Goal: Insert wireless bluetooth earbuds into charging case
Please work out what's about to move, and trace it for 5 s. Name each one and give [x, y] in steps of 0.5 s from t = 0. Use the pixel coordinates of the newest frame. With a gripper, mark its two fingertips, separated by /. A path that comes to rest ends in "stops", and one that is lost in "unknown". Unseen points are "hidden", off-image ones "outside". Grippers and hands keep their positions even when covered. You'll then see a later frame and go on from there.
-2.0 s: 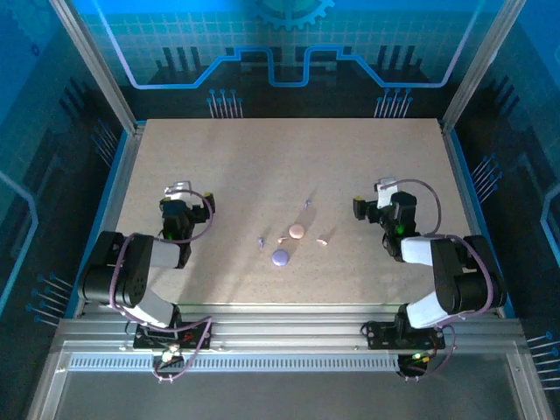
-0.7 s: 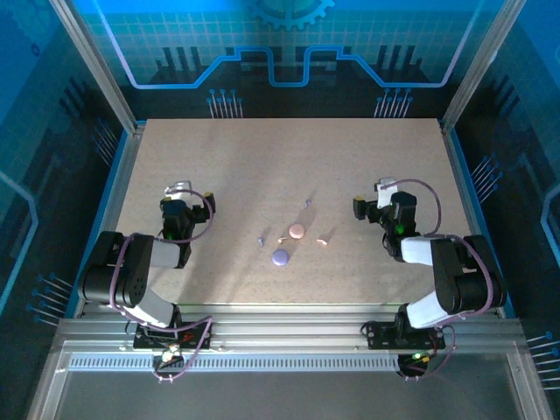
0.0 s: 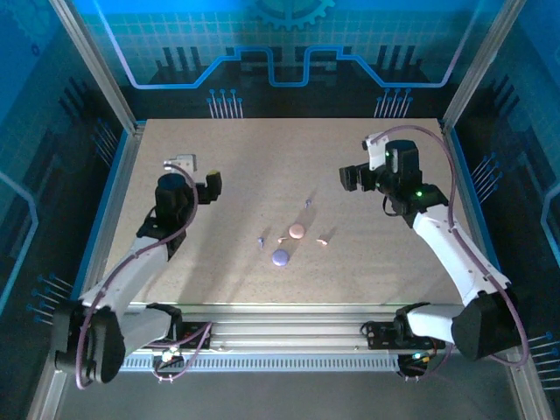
purple round charging case: [280, 257] [280, 257] [280, 257] [280, 257] [280, 257] [281, 257] [280, 252] [277, 231] [262, 222] [248, 227] [246, 227]
robot's left gripper: [184, 174]/[213, 175] [191, 234]/[215, 227] [187, 247]/[211, 239] [184, 249]/[209, 241] [184, 249]/[209, 241] [184, 249]/[209, 241] [190, 246]/[214, 239] [228, 230]/[239, 235] [247, 235]/[256, 249] [244, 230]/[253, 242] [239, 223]/[248, 233]
robot's right gripper: [348, 167]/[380, 161] [302, 230]/[330, 218] [276, 257]/[298, 250] [274, 262]/[296, 257] [272, 259]/[293, 254] [273, 258]/[291, 254] [275, 254]/[289, 253] [274, 218]/[285, 222] [257, 211]/[264, 215] [246, 217]/[253, 221] [244, 219]/[251, 223]

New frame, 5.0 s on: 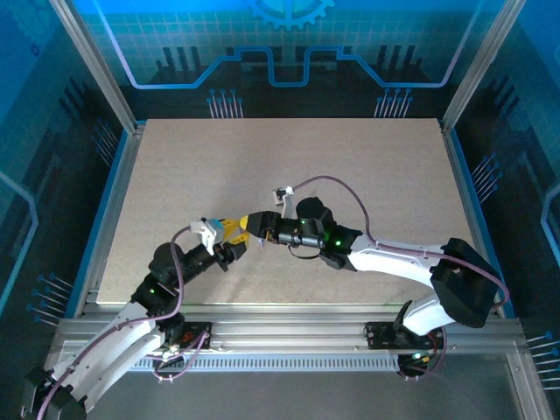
purple round charging case: [246, 227] [244, 228] [245, 229] [262, 232] [262, 236] [263, 239] [265, 242] [270, 244] [275, 248] [266, 252] [264, 251]
robot's left gripper: [239, 223]/[248, 233] [238, 223]/[247, 232] [242, 228]/[246, 232] [257, 232]/[259, 237] [260, 238]/[261, 244] [260, 239]/[261, 245] [260, 236]/[262, 251] [259, 235]/[264, 257] [263, 244]/[267, 264] [264, 248]/[267, 263] [266, 253]/[267, 259]
robot's right gripper: [244, 219]/[251, 223] [242, 221]/[248, 225] [243, 221]/[256, 224] [288, 221]/[299, 204] [282, 247]/[283, 226] [273, 243]/[270, 230] [271, 240]/[270, 235] [280, 236]/[280, 232] [282, 244]/[282, 240] [273, 249]/[273, 246] [273, 250]/[272, 245]

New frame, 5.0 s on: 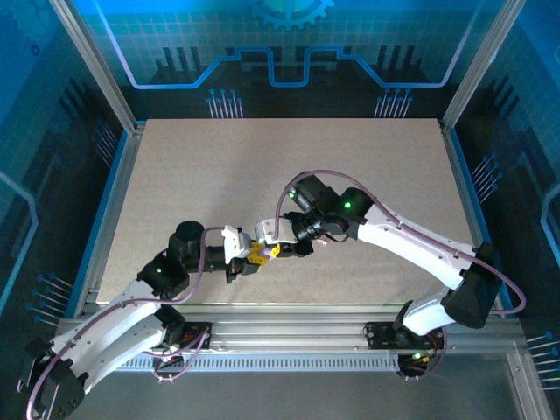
purple round charging case: [264, 251] [266, 243] [259, 220] [258, 209] [259, 208] [259, 207] [242, 200] [225, 195] [215, 200] stops
robot's left gripper: [266, 253]/[267, 259] [265, 248]/[267, 254] [257, 220]/[260, 224] [261, 208]/[262, 212] [261, 207]/[262, 212] [260, 209]/[261, 213] [243, 201]/[246, 205] [228, 198]/[231, 201] [215, 204]/[219, 206] stops
robot's right gripper: [273, 250]/[272, 245] [274, 251]/[273, 233] [274, 223]/[276, 207] [260, 207]/[261, 190] [258, 205]/[259, 190] [263, 190]/[266, 176] [270, 185]/[278, 173] [271, 214]/[284, 209] [262, 230]/[271, 229] [260, 239]/[268, 239] [260, 242]/[268, 242]

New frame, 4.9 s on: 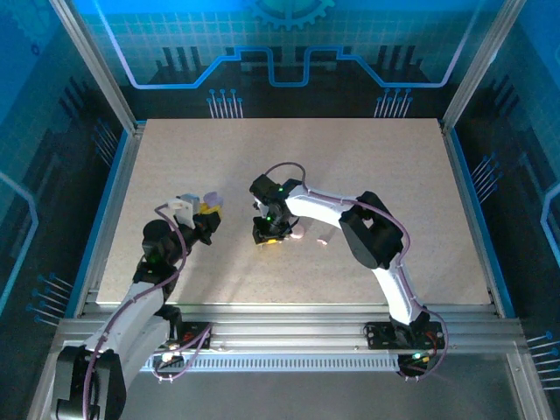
purple round charging case: [212, 201] [212, 201] [212, 201] [212, 201] [211, 201] [211, 201] [211, 201] [210, 201] [209, 202] [213, 204] [235, 205]
robot's left gripper: [214, 205]/[218, 207] [213, 205]/[218, 207] [213, 205]/[218, 207] [213, 206]/[218, 208] [213, 206]/[218, 208] [213, 206]/[218, 208] [212, 206]/[217, 207] [212, 206]/[216, 207] [212, 206]/[216, 208] [214, 208]/[219, 210] [239, 210]/[243, 212]
robot's right gripper: [260, 242]/[268, 241] [260, 242]/[267, 242] [261, 242]/[266, 242] [259, 239]/[262, 239] [256, 234]/[264, 234] [255, 233]/[263, 233] [254, 236]/[262, 235] [255, 237]/[262, 236] [256, 236]/[261, 236] [259, 234]/[264, 233] [268, 208]/[272, 208]

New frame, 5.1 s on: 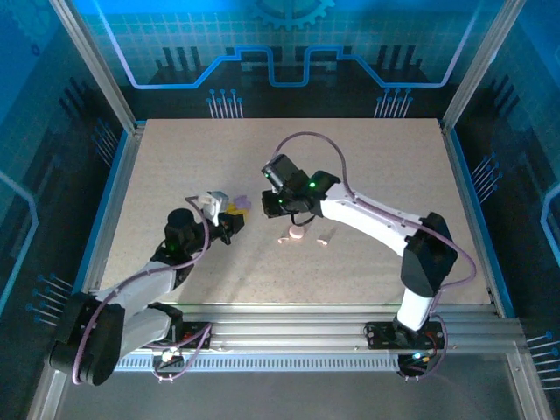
purple round charging case: [241, 205] [252, 202] [252, 202] [252, 202] [251, 202] [250, 202] [248, 202] stops
robot's left gripper: [242, 208]/[246, 211] [253, 205]/[257, 209] [255, 205]/[258, 209] [255, 205]/[258, 209] [254, 203]/[257, 207] stops
robot's right gripper: [270, 203]/[274, 203] [268, 191]/[272, 190] [259, 193]/[263, 192] [256, 192]/[260, 190] [255, 196]/[259, 194] [255, 190]/[258, 188] [251, 188]/[253, 186] [248, 190]/[251, 188] [248, 190]/[251, 188] stops

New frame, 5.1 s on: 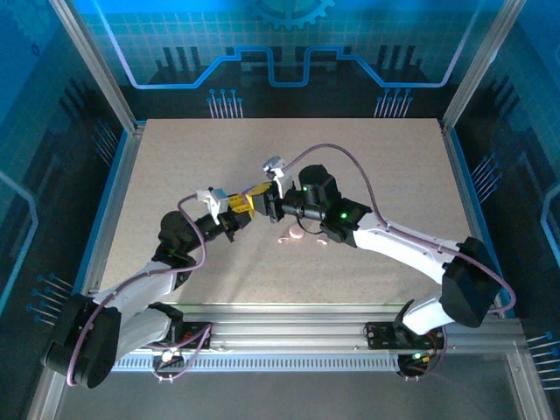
robot's right gripper: [251, 192]/[254, 190] [247, 187]/[250, 184] [247, 185]/[250, 182] [247, 182]/[249, 179] [245, 188]/[247, 185] [244, 187]/[246, 184] [244, 188]/[246, 184] [244, 189]/[246, 185] [243, 190]/[247, 185] [247, 193]/[250, 188] [248, 193]/[251, 189]

